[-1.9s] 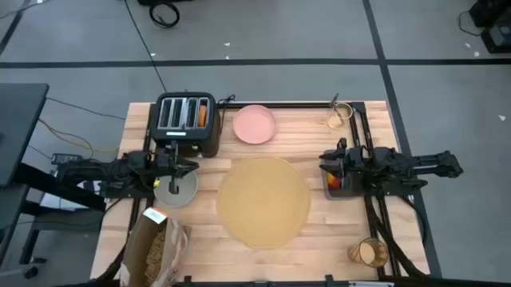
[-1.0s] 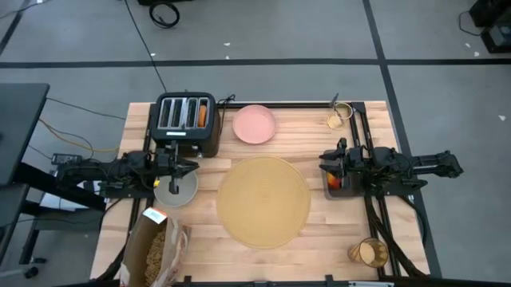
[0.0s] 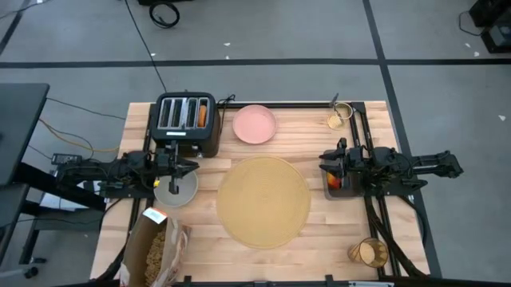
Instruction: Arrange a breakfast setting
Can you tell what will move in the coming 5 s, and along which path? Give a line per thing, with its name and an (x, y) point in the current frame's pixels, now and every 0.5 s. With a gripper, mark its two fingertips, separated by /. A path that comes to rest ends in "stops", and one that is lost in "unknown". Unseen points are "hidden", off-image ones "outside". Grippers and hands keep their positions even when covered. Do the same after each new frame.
robot's left gripper: (200, 164)/(200, 167) (199, 163)/(199, 165) (193, 156)/(192, 157) (200, 151)/(200, 151) (217, 140)/(217, 141) (219, 135)/(219, 136) (216, 148)/(216, 149) (200, 190)/(200, 190) (193, 196)/(195, 198) (189, 190)/(197, 193) (191, 190)/(199, 192)
robot's right gripper: (318, 164)/(318, 156) (318, 164)/(318, 156) (327, 154)/(327, 145) (336, 133)/(337, 127) (344, 132)/(341, 126) (335, 133)/(332, 127) (324, 171)/(315, 162) (296, 174)/(291, 165) (283, 164)/(283, 155) stops

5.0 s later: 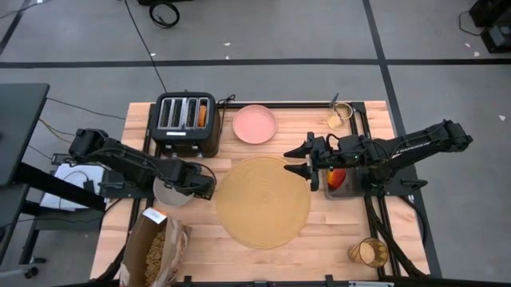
grey bowl: (175, 186) (175, 187) (185, 187) (233, 184) (248, 187) (264, 191) (266, 193) stops
robot's left gripper: (191, 190)/(199, 192) (195, 196)/(196, 196) (207, 201)/(207, 201) (226, 206)/(226, 206) (254, 204)/(254, 205) (252, 203)/(252, 203) (251, 203)/(250, 204) (251, 203)/(250, 204) (251, 203)/(249, 204) (257, 201)/(253, 205) (229, 203)/(226, 212)
robot's right gripper: (283, 166)/(283, 154) (284, 162)/(284, 150) (294, 149)/(295, 137) (291, 161)/(292, 147) (301, 171)/(301, 158) (300, 183)/(300, 170) (294, 188)/(294, 176) (293, 189)/(293, 177) (293, 192)/(293, 179) (291, 188)/(292, 176) (286, 171)/(290, 161)

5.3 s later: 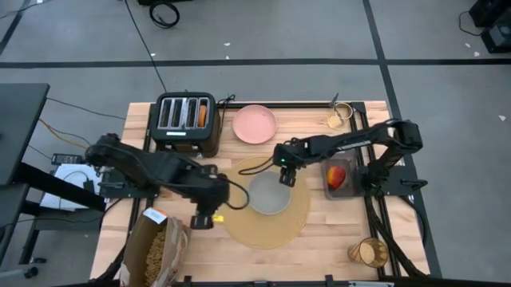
robot's left gripper: (218, 200)/(217, 209) (208, 184)/(209, 194) (209, 183)/(210, 192) (200, 185)/(201, 195) (200, 186)/(201, 195) (202, 177)/(205, 186) (233, 152)/(236, 160) (257, 146)/(257, 153) (249, 139)/(248, 145) (244, 136)/(242, 142) (246, 139)/(245, 140)
robot's right gripper: (282, 171)/(284, 162) (274, 176)/(277, 167) (277, 173)/(279, 162) (286, 214)/(281, 203) (283, 215)/(278, 205) (284, 204)/(279, 192) (296, 168)/(296, 155) (311, 175)/(309, 161) (305, 169)/(306, 155) (299, 161)/(301, 148) (299, 158)/(301, 145)

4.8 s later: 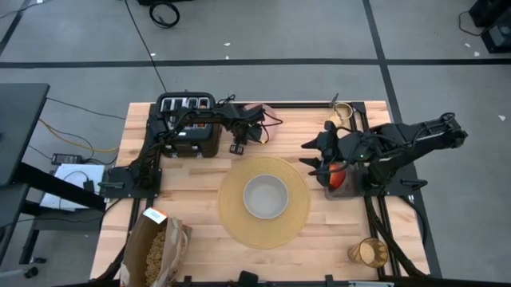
pink plate: (255, 123) (255, 130) (252, 171) (250, 210) (250, 236) (246, 242) (245, 240) (238, 239) stops
robot's left gripper: (245, 137)/(245, 139) (245, 146)/(245, 146) (234, 193)/(233, 193) (226, 224)/(226, 225) (224, 235)/(224, 235) (223, 240)/(222, 240) (224, 234)/(224, 234) (215, 234)/(213, 234) (212, 233)/(206, 232) (223, 222)/(218, 225) (238, 183)/(239, 190)
robot's right gripper: (298, 159)/(301, 147) (301, 150)/(304, 138) (303, 143)/(305, 130) (301, 155)/(305, 143) (297, 182)/(302, 171) (298, 189)/(302, 178) (298, 189)/(302, 178) (297, 189)/(301, 178) (297, 190)/(301, 180) (303, 172)/(311, 166) (313, 165)/(322, 157)

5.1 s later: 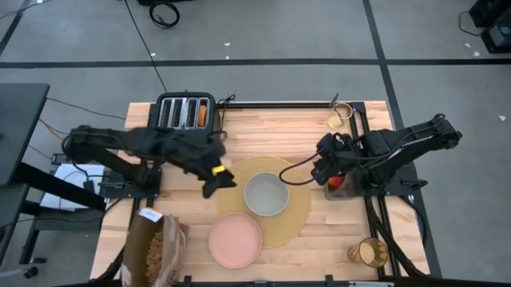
pink plate: (235, 240) (235, 240) (235, 240) (235, 240) (235, 240) (235, 240) (236, 241) (244, 243) (254, 245) stops
open cereal box: (152, 253) (152, 253) (152, 253) (152, 253) (152, 253) (152, 253) (154, 252) (164, 248) (168, 241) (157, 245) (160, 244)
robot's left gripper: (234, 182)/(235, 189) (186, 238)/(185, 242) (162, 265)/(169, 267) (160, 256)/(164, 258) (159, 258)/(168, 263) (161, 260)/(172, 263) (161, 261)/(163, 263) (156, 260)/(156, 260) (156, 256)/(156, 256) (149, 260)/(149, 260) (150, 259)/(150, 260)
robot's right gripper: (313, 163)/(321, 154) (301, 154)/(308, 144) (296, 150)/(301, 139) (295, 150)/(301, 140) (295, 150)/(301, 140) (295, 151)/(301, 141) (295, 157)/(299, 147) (281, 167)/(282, 153) (241, 209)/(235, 186) (255, 242)/(245, 221) (289, 248)/(272, 236)

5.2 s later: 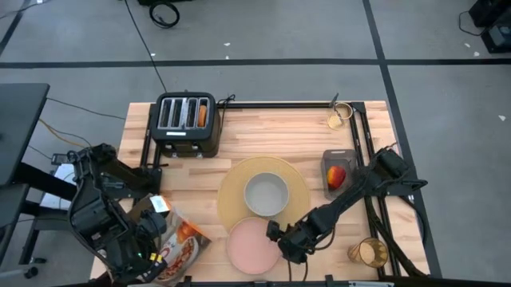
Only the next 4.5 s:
pink plate: (254, 245) (244, 245) (236, 245) stops
open cereal box: (161, 244) (160, 243) (162, 242) (178, 232) (194, 220) (204, 216) (213, 210) (215, 213) (215, 208) (240, 166)
robot's left gripper: (150, 259)/(150, 260) (151, 259)/(151, 259) (153, 258)/(153, 258) (168, 247)/(168, 247) (186, 230)/(186, 230) (193, 228)/(193, 228) (202, 216)/(202, 216) (206, 208)/(206, 208) (186, 210)/(188, 218) (162, 173)/(162, 183)
robot's right gripper: (288, 247)/(271, 240) (274, 246)/(258, 240) (264, 241)/(250, 231) (237, 228)/(231, 207) (237, 215)/(230, 197) (237, 208)/(230, 191) (245, 215)/(237, 200) (240, 215)/(236, 205) (239, 211)/(237, 205) (266, 176)/(265, 169)

